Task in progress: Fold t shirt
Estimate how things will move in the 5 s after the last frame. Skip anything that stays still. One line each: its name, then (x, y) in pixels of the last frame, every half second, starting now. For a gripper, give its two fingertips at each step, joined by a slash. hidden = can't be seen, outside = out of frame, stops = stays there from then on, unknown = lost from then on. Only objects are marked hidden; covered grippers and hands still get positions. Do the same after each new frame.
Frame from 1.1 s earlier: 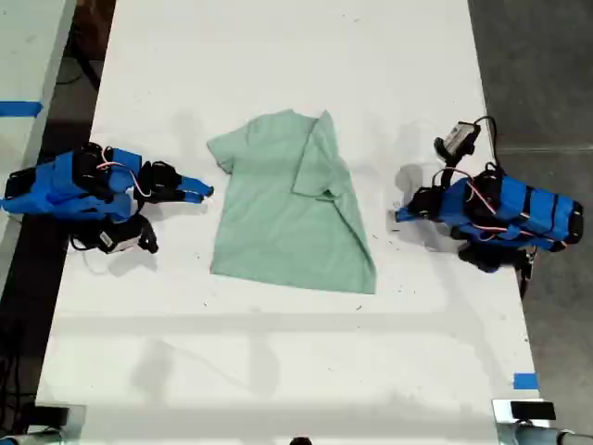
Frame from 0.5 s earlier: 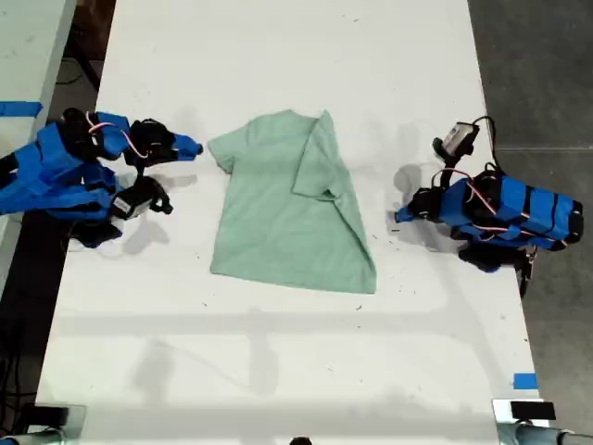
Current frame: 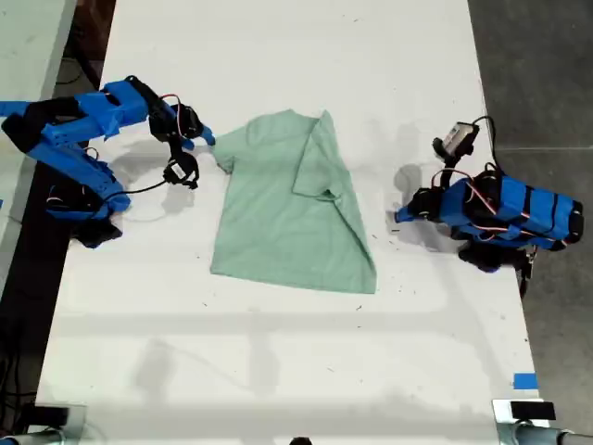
mint green t-shirt: (288, 209) (288, 209) (292, 211) (296, 219) stops
robot's left gripper: (201, 139)/(213, 137) (216, 142)/(226, 141) (251, 146)/(251, 146) (288, 177)/(295, 178) (232, 152)/(232, 152) (201, 206)/(201, 206) (203, 209)/(208, 205) stops

